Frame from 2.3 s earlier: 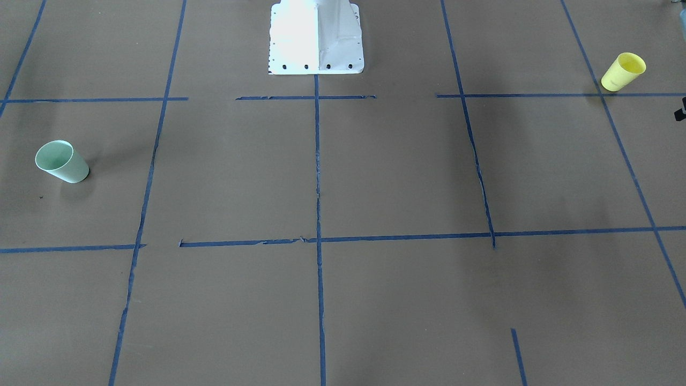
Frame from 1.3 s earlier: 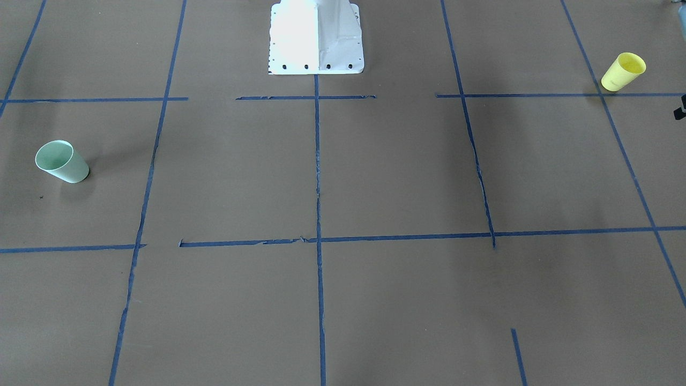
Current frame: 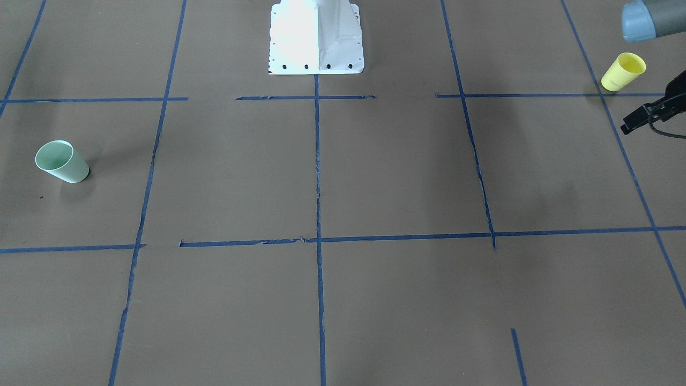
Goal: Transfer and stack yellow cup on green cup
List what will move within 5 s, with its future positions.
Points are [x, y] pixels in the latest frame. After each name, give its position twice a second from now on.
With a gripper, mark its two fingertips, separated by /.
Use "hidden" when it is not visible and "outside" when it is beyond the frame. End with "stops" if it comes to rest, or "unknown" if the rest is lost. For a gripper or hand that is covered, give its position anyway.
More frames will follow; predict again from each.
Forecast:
robot's left gripper: [659, 120]/[625, 131] [633, 120]/[605, 144] [640, 116]/[625, 148] [635, 102]/[633, 135] [638, 84]/[647, 116] [623, 75]/[638, 104] [615, 70]/[633, 96] [614, 67]/[633, 92] [611, 64]/[631, 88] [613, 63]/[631, 84] [620, 63]/[634, 79]

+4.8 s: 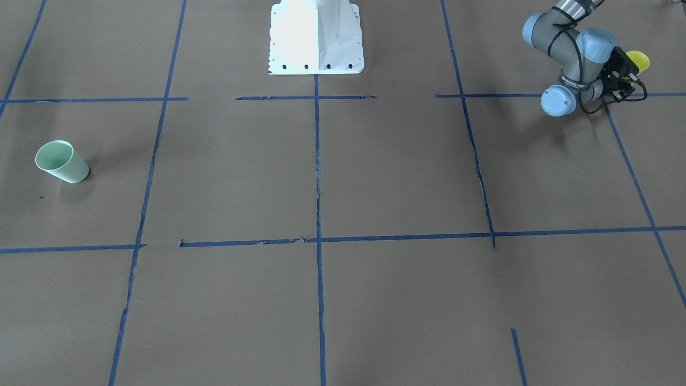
yellow cup: [628, 70] [639, 80] [644, 97] [637, 126] [630, 155] [562, 193] [459, 191] [394, 173] [348, 147] [325, 131] [318, 125]
robot's left gripper: [618, 63]/[633, 80] [624, 66]/[637, 83] [644, 91]/[651, 111] [638, 125]/[635, 146] [619, 159]/[605, 180] [568, 188]/[541, 203] [466, 198]/[432, 198] [395, 177]/[366, 162] [356, 157]/[333, 136] [337, 143]/[318, 122] [330, 135]/[312, 114]
robot's right gripper: outside outside outside outside outside outside outside outside outside [22, 140]/outside [151, 132]/[110, 155]

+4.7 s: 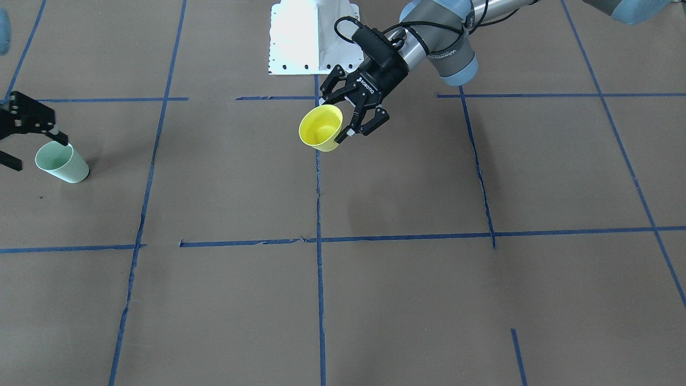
yellow cup: [322, 128] [317, 123] [311, 119] [308, 117] [306, 115] [304, 113] [304, 112] [303, 112] [304, 110] [304, 109] [297, 109]
robot's left gripper: [335, 140]/[315, 119] [328, 134]/[310, 113] [323, 130]/[305, 109] [321, 130]/[304, 108] [319, 127]/[303, 107] [316, 124]/[301, 104] [316, 124]/[300, 103] [316, 123]/[300, 103] [316, 123]/[300, 102] [321, 124]/[299, 98] [323, 124]/[299, 96]
robot's right gripper: [65, 142]/[21, 165] [189, 123]/[148, 145] [261, 107]/[221, 126] [290, 107]/[250, 125] [300, 110]/[260, 126] [300, 115]/[266, 128] [294, 120]/[277, 127] [292, 120]/[282, 125] [292, 120]/[289, 121] stops

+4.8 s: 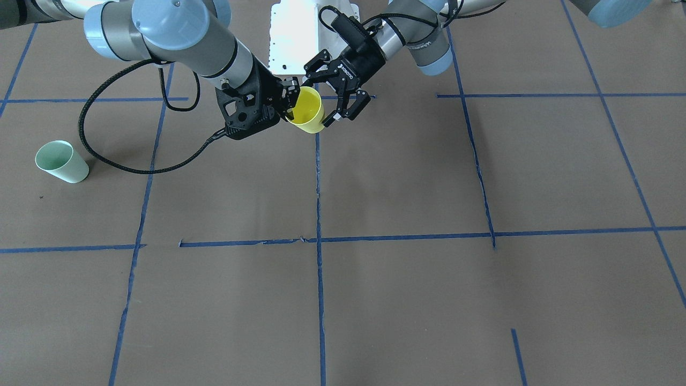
yellow cup: [304, 109] [284, 108] [263, 106] [242, 105] [180, 119] [119, 133] [57, 147] [43, 146] [29, 145] [31, 142] [42, 148]
robot's left gripper: [323, 124]/[299, 96] [323, 124]/[299, 96] [322, 124]/[299, 96] [321, 123]/[297, 95] [322, 126]/[296, 99] [346, 153]/[313, 130] [390, 194]/[350, 176] [447, 213]/[404, 202] [464, 217]/[421, 209] [473, 219]/[429, 211] [495, 223]/[450, 217]
robot's right gripper: [292, 120]/[290, 121] [289, 116]/[287, 117] [255, 108]/[253, 109] [213, 112]/[211, 113] [145, 127]/[143, 128] [65, 142]/[63, 142] [27, 146]/[25, 145] [9, 142]/[7, 142] [7, 144]/[5, 144] [11, 142]/[9, 141] [17, 141]/[14, 141]

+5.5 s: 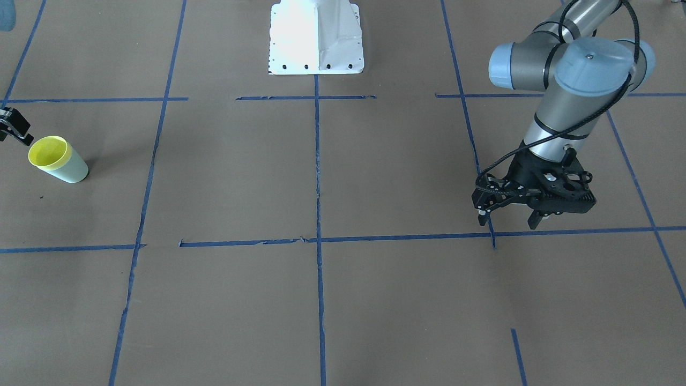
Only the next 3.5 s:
robot's left gripper: [529, 226]/[483, 222] [599, 224]/[548, 219] outside/[643, 192] outside outside outside stops
robot's right gripper: [26, 145]/[5, 141] [9, 152]/outside outside outside outside outside stops

